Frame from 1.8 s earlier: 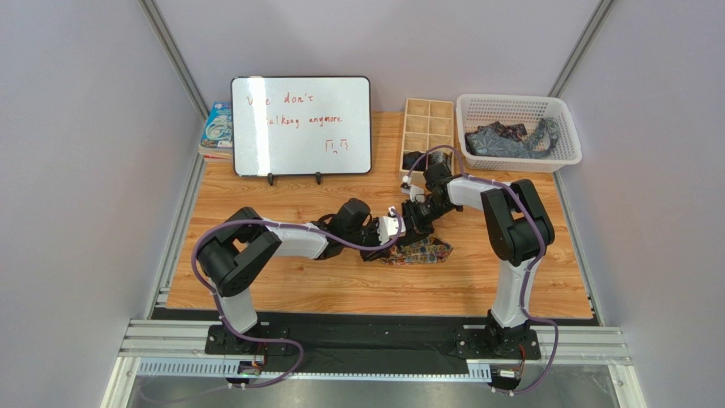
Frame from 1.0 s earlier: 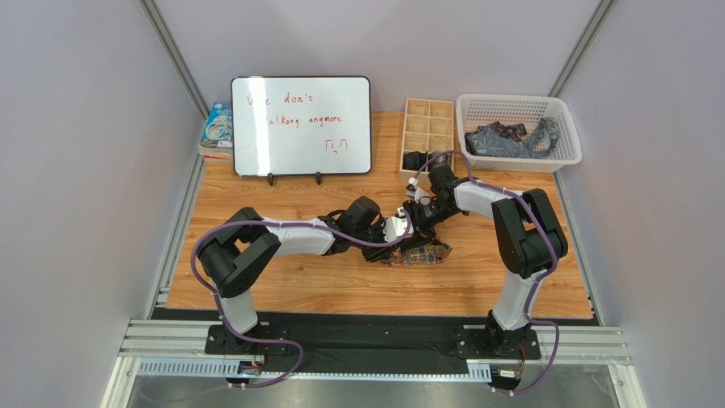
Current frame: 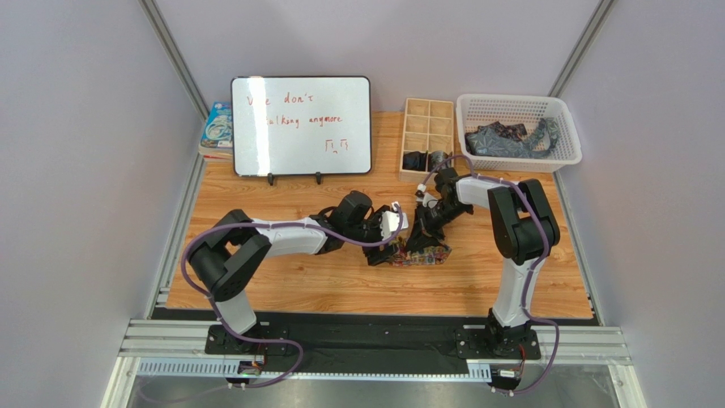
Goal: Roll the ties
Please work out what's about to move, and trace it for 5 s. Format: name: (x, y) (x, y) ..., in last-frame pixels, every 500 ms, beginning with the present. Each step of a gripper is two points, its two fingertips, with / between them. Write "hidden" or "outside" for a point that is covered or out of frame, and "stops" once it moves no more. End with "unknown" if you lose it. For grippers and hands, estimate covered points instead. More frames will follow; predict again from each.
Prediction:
robot's left gripper: (391, 235)/(395, 259) (399, 244)/(402, 260) (393, 243)/(397, 261) (410, 243)/(412, 256) (410, 244)/(412, 256) (411, 247)/(412, 259) (412, 248)/(413, 259) (407, 244)/(409, 262) (400, 243)/(403, 265) (400, 241)/(401, 270) (411, 248)/(410, 274)
robot's right gripper: (408, 252)/(408, 252) (406, 254)/(406, 254) (406, 255)/(406, 255) (407, 256)/(407, 256) (408, 256)/(408, 256) (414, 250)/(418, 252) (413, 243)/(421, 247) (414, 253)/(414, 253) stops

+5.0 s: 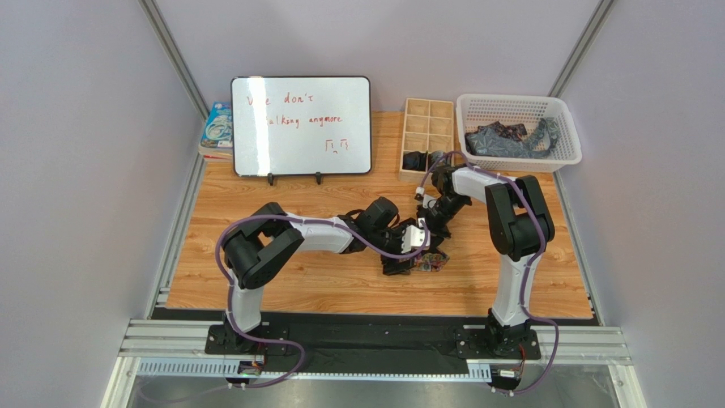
robot's left gripper: (411, 247)/(410, 274) (409, 251)/(409, 264) (409, 249)/(409, 266) (395, 245)/(398, 272) (407, 246)/(411, 266) (416, 250)/(420, 263) stops
robot's right gripper: (417, 256)/(417, 256) (416, 253)/(421, 255) (418, 253)/(418, 253) (421, 254)/(421, 254) (419, 256)/(419, 256) (418, 257)/(418, 257) (421, 251)/(425, 252) (428, 247)/(447, 259) (420, 243)/(437, 260) (427, 239)/(441, 257) (419, 239)/(431, 252)

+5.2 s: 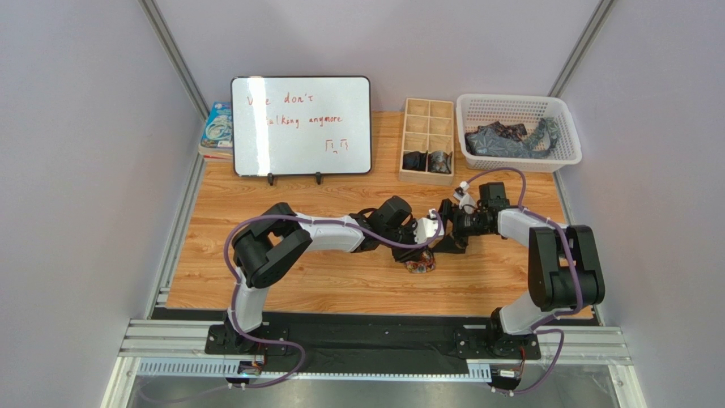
colorful patterned tie: (420, 257) (420, 257) (419, 257) (417, 258) (416, 258) (415, 259) (415, 255) (422, 216) (435, 132) (438, 137) (439, 142)
robot's left gripper: (418, 251)/(419, 260) (418, 251)/(419, 260) (418, 251)/(419, 261) (415, 253)/(417, 262) (415, 253)/(416, 262) (415, 253)/(416, 262) (404, 252)/(409, 275) (390, 232)/(398, 259) (371, 227)/(382, 254) (358, 226)/(371, 251) (355, 224)/(368, 248)
robot's right gripper: (418, 238)/(431, 249) (416, 247)/(430, 257) (418, 248)/(423, 252) (416, 250)/(420, 253) (415, 250)/(422, 256) (419, 253)/(419, 253) (421, 255)/(421, 255) (427, 219)/(427, 219) (447, 115)/(447, 115) (445, 133)/(445, 133) (445, 144)/(445, 144)

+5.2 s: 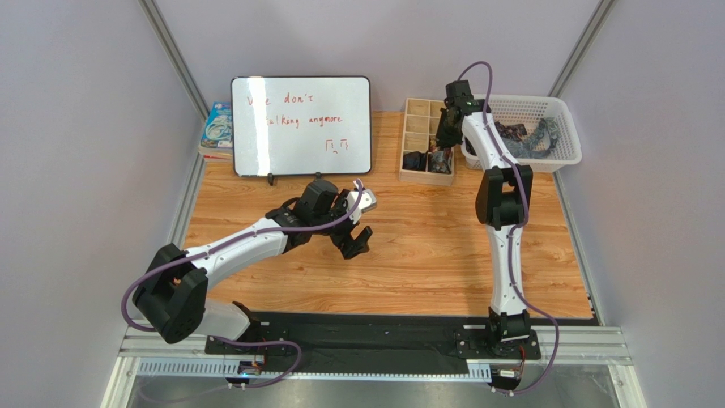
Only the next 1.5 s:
robot's left gripper: (355, 224)/(368, 248) (349, 215)/(364, 239) (319, 152)/(342, 166) (277, 179)/(305, 185)
robot's right gripper: (443, 147)/(443, 147) (433, 135)/(446, 139) (435, 105)/(465, 110) (442, 188)/(471, 191)

